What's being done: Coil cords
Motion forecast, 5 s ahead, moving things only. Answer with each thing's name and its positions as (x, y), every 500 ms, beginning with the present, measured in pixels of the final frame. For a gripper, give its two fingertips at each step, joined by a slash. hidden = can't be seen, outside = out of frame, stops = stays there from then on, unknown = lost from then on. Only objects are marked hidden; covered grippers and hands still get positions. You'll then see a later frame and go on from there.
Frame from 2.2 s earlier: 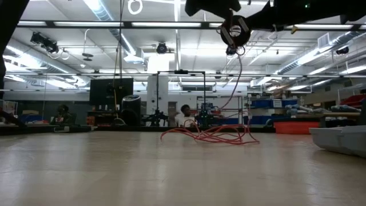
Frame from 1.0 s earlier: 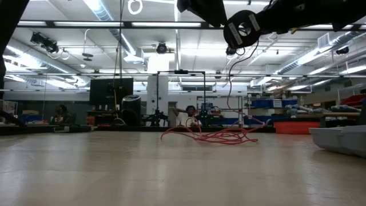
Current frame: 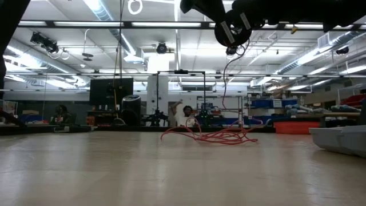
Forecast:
black spool: (233, 29) (223, 21) (228, 18) (247, 33) (250, 41) (237, 30) (230, 25) (227, 24) (219, 22) (211, 20) (202, 18)
robot's left gripper: (224, 23)/(224, 23) (215, 15)/(215, 15) (216, 12)/(216, 12) (245, 35)/(245, 35) (246, 45)/(246, 45) (232, 34)/(232, 34) (217, 33)/(217, 33) (218, 27)/(218, 27) (218, 27)/(218, 27) (216, 23)/(216, 23) (194, 22)/(194, 22)
robot's right gripper: (234, 5)/(233, 6) (246, 20)/(246, 21) (244, 49)/(244, 49) (262, 48)/(262, 50) (269, 65)/(270, 66) (260, 75)/(260, 75) (244, 61)/(244, 61) (243, 58)/(243, 59) (241, 64)/(242, 65) (242, 66)/(243, 68) (231, 52)/(232, 54)

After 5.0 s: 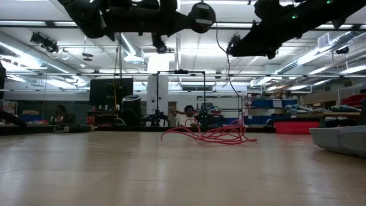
black spool: (202, 18) (191, 28) (184, 36) (182, 36) (183, 34) (183, 33) (183, 32) (184, 31) (184, 30) stops
robot's left gripper: (194, 22)/(194, 22) (184, 32)/(184, 32) (178, 39)/(178, 39) (177, 40)/(177, 40) (178, 36)/(178, 36) (177, 37)/(177, 37) (179, 34)/(179, 34) stops
robot's right gripper: (231, 52)/(232, 54) (216, 64)/(218, 66) (209, 79)/(210, 80) (209, 68)/(210, 70) (199, 64)/(199, 65) (196, 63)/(196, 63) (190, 58)/(191, 58) (200, 62)/(202, 63) (198, 60)/(199, 61) (197, 58)/(197, 58) (194, 53)/(194, 53)

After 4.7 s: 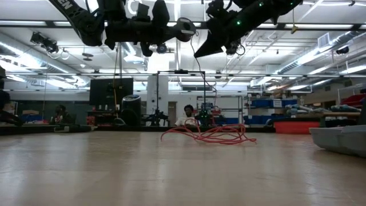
robot's right gripper: (196, 56)/(196, 56) (199, 59)/(199, 59) (193, 50)/(193, 50) (189, 57)/(189, 57) (174, 52)/(174, 52) (180, 47)/(180, 47) (187, 56)/(187, 56) (190, 46)/(189, 46) (205, 53)/(202, 50) (202, 70)/(196, 67) (201, 79)/(199, 78)

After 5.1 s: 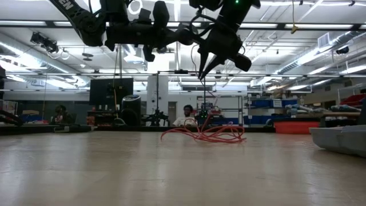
black spool: (186, 34) (186, 35) (187, 35) (187, 34) (188, 33) (188, 31) (188, 29) (189, 28) (191, 28) stops
red cord: (208, 127) (208, 127) (208, 127) (209, 126) (208, 126) (208, 126) (207, 126) (207, 124) (207, 121) stops
robot's left gripper: (181, 37)/(182, 37) (182, 38)/(182, 38) (182, 38)/(182, 38) (182, 38)/(182, 38) (182, 38)/(182, 38) (182, 36)/(182, 36) (183, 32)/(183, 32) (183, 33)/(183, 33) (185, 30)/(185, 30) (187, 32)/(187, 32) (187, 35)/(187, 35)
robot's right gripper: (201, 78)/(200, 78) (206, 75)/(199, 72) (206, 68)/(200, 65) (208, 63)/(202, 60) (203, 63)/(197, 60) (196, 66)/(194, 65) (190, 57)/(190, 57) (179, 40)/(179, 40) (171, 26)/(171, 26) (178, 14)/(178, 14) (202, 5)/(202, 5)

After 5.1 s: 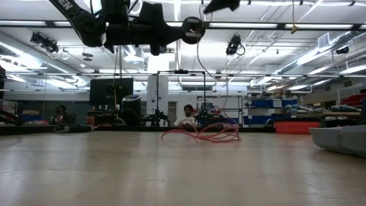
black spool: (193, 30) (192, 38) (190, 44) (188, 48) (185, 49) (183, 46) (184, 44) (184, 44) (184, 45) (185, 40) (186, 38)
red cord: (209, 120) (207, 123) (208, 125) (209, 126) (209, 126) (210, 126) (212, 125) (213, 122) (214, 119) stops
robot's left gripper: (187, 33)/(187, 33) (186, 35)/(186, 35) (184, 45)/(184, 45) (183, 47)/(183, 47) (179, 51)/(179, 51) (177, 50)/(177, 50) (178, 46)/(178, 46) (177, 50)/(177, 50) (178, 47)/(178, 47) (180, 41)/(180, 41) (181, 40)/(181, 40)
robot's right gripper: (205, 13)/(205, 13) (209, 48)/(209, 48) (216, 83)/(216, 82) (221, 91)/(222, 90) (218, 90)/(219, 89) (220, 91)/(220, 91) (229, 102)/(229, 101) (226, 91)/(226, 90) (230, 73)/(230, 73) (228, 66)/(228, 67) (227, 56)/(227, 57)

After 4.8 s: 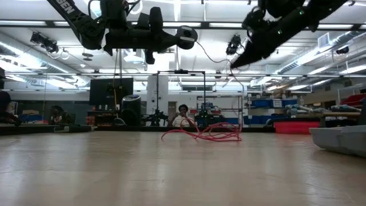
black spool: (186, 37) (186, 39) (186, 41) (186, 42) (188, 37) (192, 33) (196, 28) (199, 25) (200, 25) (201, 29) (208, 31)
red cord: (214, 117) (216, 115) (214, 118) (208, 126) (208, 125) (209, 123) (209, 122) stops
robot's left gripper: (181, 40)/(181, 40) (181, 42)/(181, 42) (180, 45)/(180, 45) (180, 45)/(180, 45) (183, 39)/(183, 39) (186, 32)/(186, 32) (192, 32)/(192, 32) (195, 26)/(195, 26) (196, 25)/(196, 25) (192, 40)/(195, 35) (186, 54)/(189, 49)
robot's right gripper: (231, 67)/(231, 67) (234, 55)/(228, 55) (235, 60)/(228, 53) (257, 72)/(248, 62) (224, 47)/(224, 46) (211, 29)/(211, 34) (208, 22)/(207, 27) (207, 18)/(207, 23) (203, 23)/(203, 25) (204, 30)/(204, 30) (213, 30)/(213, 30)

